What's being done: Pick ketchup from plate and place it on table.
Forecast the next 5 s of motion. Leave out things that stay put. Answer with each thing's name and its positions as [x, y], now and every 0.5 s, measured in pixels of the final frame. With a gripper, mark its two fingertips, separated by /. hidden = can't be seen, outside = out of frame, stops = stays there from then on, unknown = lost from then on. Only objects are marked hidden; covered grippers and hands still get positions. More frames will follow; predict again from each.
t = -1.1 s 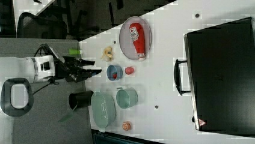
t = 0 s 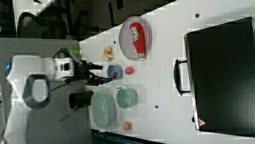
red ketchup bottle: [138, 40] [138, 40] [138, 40] [138, 40] [138, 39] [135, 40] [128, 44] [121, 49] [115, 57] [118, 66] [136, 73]
black robot gripper: [103, 67]/[112, 79] [114, 61]/[124, 70] [122, 55]/[133, 60] [131, 48]/[142, 50] [134, 41]/[145, 42] [132, 40]/[142, 41] [125, 44]/[135, 45] [118, 48]/[128, 50] [113, 57]/[122, 59] [117, 68]/[125, 70] [134, 74]/[143, 77]

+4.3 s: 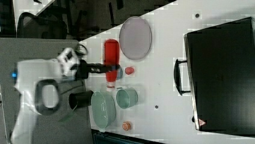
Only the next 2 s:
red ketchup bottle: [112, 63] [129, 70] [147, 77] [152, 80] [153, 80]
black robot gripper: [110, 65]/[119, 67] [127, 72]/[136, 74] [145, 79]/[154, 81] [135, 76]/[146, 82] [118, 71]/[130, 80]

